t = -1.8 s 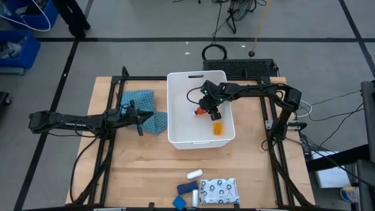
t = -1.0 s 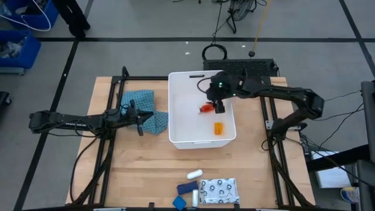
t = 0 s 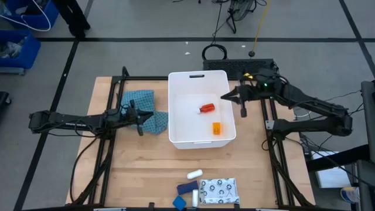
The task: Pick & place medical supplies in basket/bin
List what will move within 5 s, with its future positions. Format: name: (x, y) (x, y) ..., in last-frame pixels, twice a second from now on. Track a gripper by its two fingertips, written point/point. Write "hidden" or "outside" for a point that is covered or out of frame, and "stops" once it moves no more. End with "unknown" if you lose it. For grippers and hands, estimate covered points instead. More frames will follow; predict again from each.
robot's left gripper: (154, 113)/(154, 114) (154, 113)/(154, 114) (154, 113)/(154, 114) (154, 113)/(154, 114) (154, 113)/(154, 114) (154, 114)/(154, 115) (155, 120)/(155, 121) (161, 131)/(161, 133) (181, 162)/(181, 164) (199, 172)/(199, 174) (198, 170)/(198, 182)
robot's right gripper: (222, 96)/(222, 96) (238, 103)/(238, 103) (238, 110)/(238, 110) (242, 118)/(242, 118) (241, 119)/(241, 119) (241, 122)/(241, 122) stops

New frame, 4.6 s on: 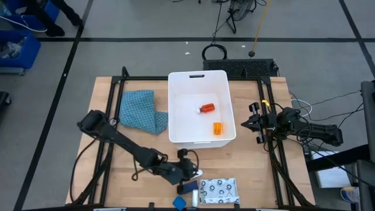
white gauze roll: (195, 174) (195, 174) (195, 174) (195, 174) (195, 175) (187, 168) (170, 144) (159, 128) (154, 121) (153, 110) (173, 93)
robot's left gripper: (199, 171)/(199, 174) (198, 170)/(198, 183) (196, 167)/(197, 180) (195, 168)/(196, 180) (194, 175)/(194, 178) (193, 168)/(192, 171) (168, 141)/(168, 144) (160, 124)/(161, 127) (156, 119)/(156, 121) (153, 107)/(154, 109) (172, 85)/(173, 87)

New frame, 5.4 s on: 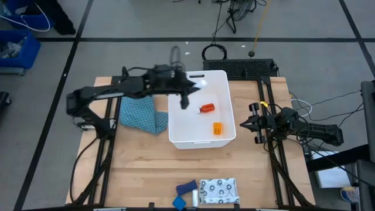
white gauze roll: (199, 85) (201, 101) (202, 114) (203, 115) (209, 109) hidden hidden (203, 126) stops
robot's left gripper: (200, 86)/(200, 88) (206, 109)/(207, 111) (202, 114)/(202, 116) (203, 115)/(203, 117) (210, 113)/(210, 114) (204, 123)/(204, 125) (203, 125)/(203, 128) (204, 121)/(203, 130) (204, 106)/(203, 118) (174, 106)/(174, 106) (165, 113)/(165, 113)

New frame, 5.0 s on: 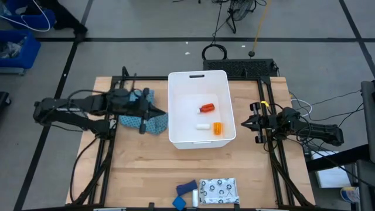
robot's left gripper: (166, 113)/(166, 113) (156, 119)/(156, 119) (157, 121)/(157, 121) (156, 122)/(156, 122) (156, 122)/(156, 123) (156, 122)/(156, 122) (156, 119)/(156, 120) stops
robot's right gripper: (242, 124)/(242, 124) (242, 124)/(242, 124) (242, 124)/(242, 124) (241, 124)/(241, 124) (242, 122)/(242, 122) (246, 126)/(246, 126) (235, 151)/(235, 151) (234, 183)/(234, 183) (232, 203)/(232, 203) (235, 205)/(233, 199) (236, 208)/(234, 195)

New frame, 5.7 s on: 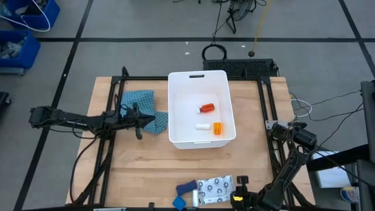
white patterned packet: (216, 190) (220, 189) (224, 190) (229, 187) (238, 171) (240, 148) (239, 133) (238, 123) (228, 115) (212, 101) (199, 97)
robot's right gripper: (233, 194)/(233, 190) (235, 182)/(235, 182) (233, 182)/(233, 182) (237, 181)/(237, 181) (256, 159)/(256, 159) (260, 126)/(260, 126) (261, 118)/(261, 118) (255, 104)/(255, 104) (240, 96)/(240, 96) (221, 82)/(221, 82) (205, 80)/(205, 80)

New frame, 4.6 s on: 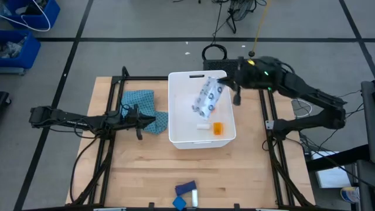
white patterned packet: (209, 98) (196, 97) (194, 100) (192, 107) stops
robot's right gripper: (218, 79)/(218, 79) (203, 80)/(203, 80) (199, 88)/(199, 88) (202, 100)/(202, 100) (201, 104)/(200, 101) (210, 94)/(209, 88) (230, 109)/(230, 109) (239, 112)/(239, 112) (237, 116)/(237, 116) (235, 121)/(235, 121) (235, 121)/(235, 121)

